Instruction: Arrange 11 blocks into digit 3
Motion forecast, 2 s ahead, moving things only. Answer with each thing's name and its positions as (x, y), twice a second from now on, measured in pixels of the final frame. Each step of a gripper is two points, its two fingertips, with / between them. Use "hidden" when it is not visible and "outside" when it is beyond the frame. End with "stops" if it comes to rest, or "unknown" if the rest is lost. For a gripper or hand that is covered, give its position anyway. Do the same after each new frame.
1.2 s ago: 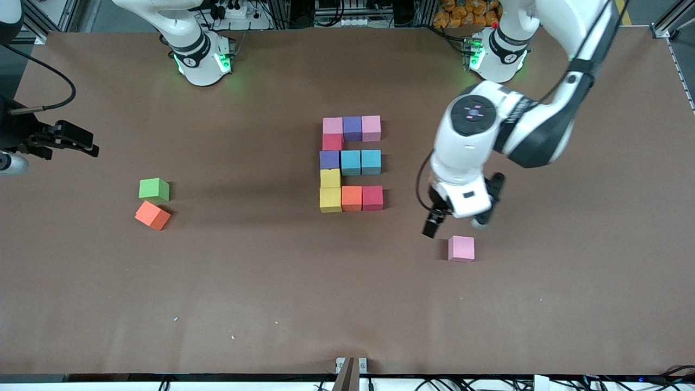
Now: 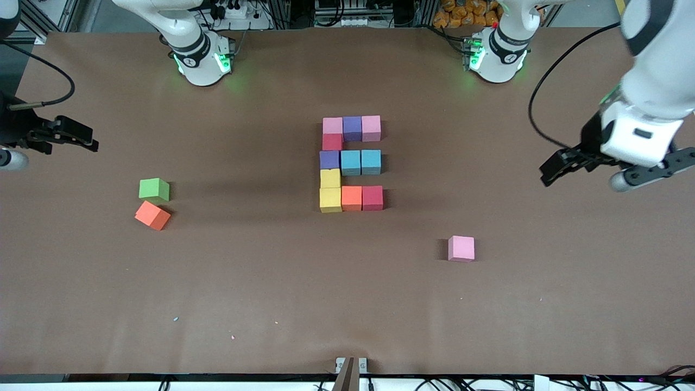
robot's left gripper: (544, 185)/(582, 170) (561, 156)/(604, 151) (567, 146)/(611, 141) (570, 148)/(615, 144) (569, 149)/(615, 148)
robot's right gripper: (53, 150)/(96, 147) (45, 139)/(89, 137) stops

